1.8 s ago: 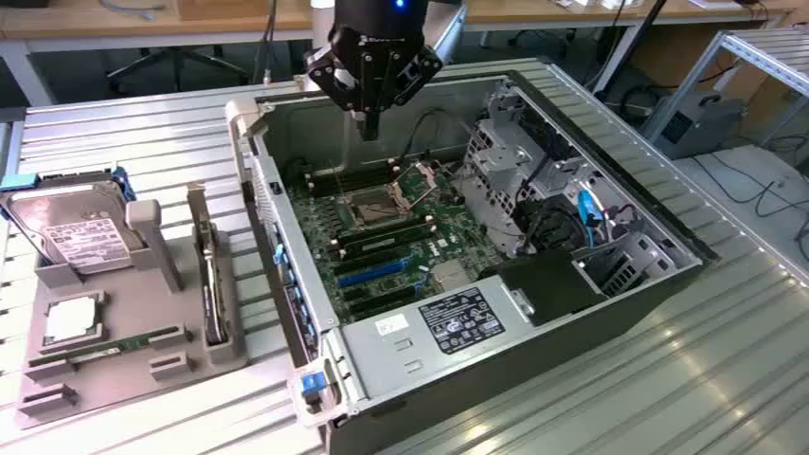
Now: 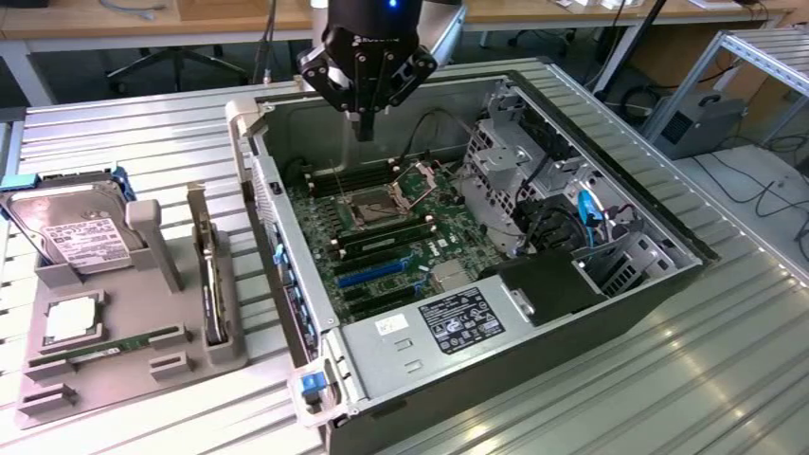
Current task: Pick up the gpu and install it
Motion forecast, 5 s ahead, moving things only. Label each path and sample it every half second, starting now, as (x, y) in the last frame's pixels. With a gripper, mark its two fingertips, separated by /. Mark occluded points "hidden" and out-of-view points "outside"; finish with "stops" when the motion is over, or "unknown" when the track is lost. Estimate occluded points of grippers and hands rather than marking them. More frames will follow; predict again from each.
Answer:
gripper: (363, 135)/(363, 136) (360, 136)/(360, 136) (359, 136)/(358, 136) (357, 137)/(357, 137) (355, 137)/(355, 137) (354, 137)/(353, 137) (353, 137)/(352, 137) stops

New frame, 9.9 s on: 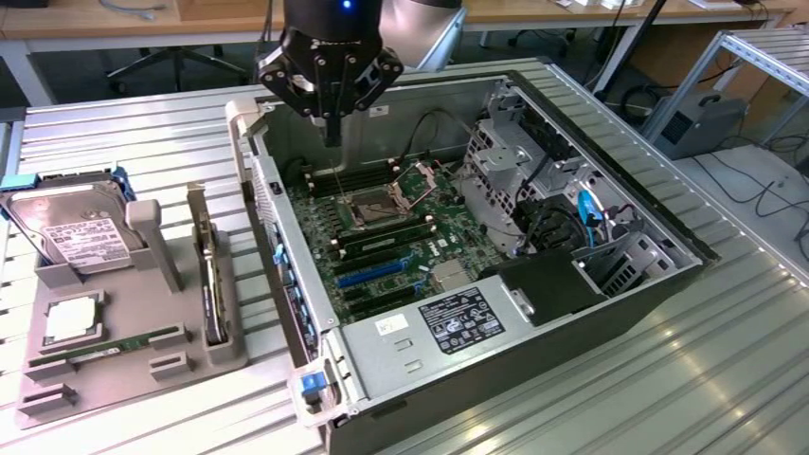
gripper: (332, 141)/(331, 141) (330, 141)/(329, 141) (328, 141)/(328, 142) (326, 142)/(326, 142) (324, 142)/(324, 142) (322, 142)/(321, 143) (320, 143)/(319, 143) (317, 143)/(317, 143) stops

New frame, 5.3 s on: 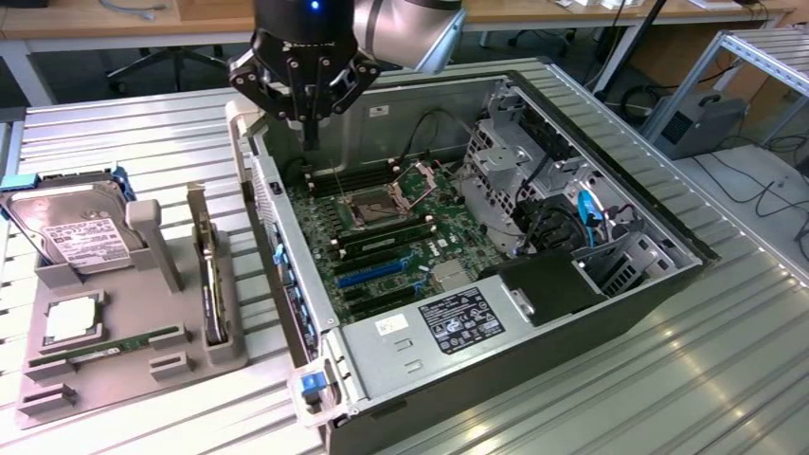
gripper: (311, 144)/(310, 144) (309, 145)/(308, 145) (307, 145)/(306, 145) (305, 145)/(304, 145) (302, 146)/(302, 146) (300, 146)/(299, 146) (297, 147)/(296, 147) (295, 147)/(294, 147) (292, 147)/(292, 147) stops

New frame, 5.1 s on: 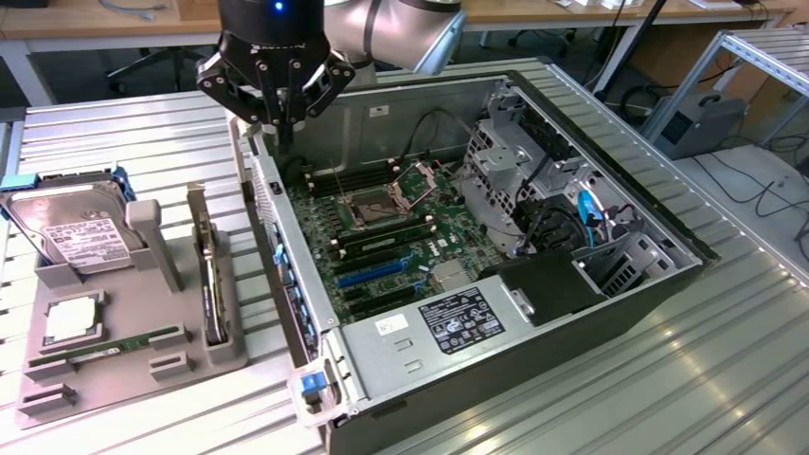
gripper: (286, 148)/(286, 148) (284, 149)/(284, 149) (282, 149)/(281, 149) (279, 150)/(278, 150) (277, 150)/(276, 150) (275, 150)/(274, 150) (273, 151)/(272, 151) (271, 151)/(271, 151) stops

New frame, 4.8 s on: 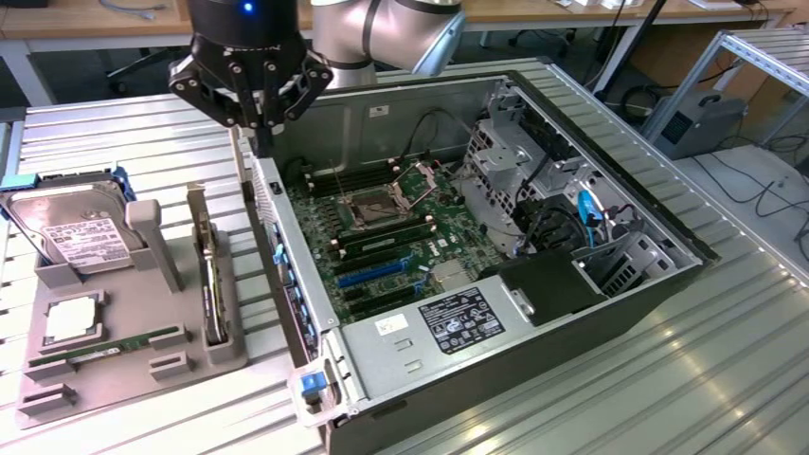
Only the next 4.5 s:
gripper: (267, 152)/(266, 152) (265, 152)/(264, 152) (263, 152)/(262, 152) (260, 153)/(260, 153) (258, 153)/(257, 153) (256, 153)/(256, 154) (254, 154)/(254, 154) stops

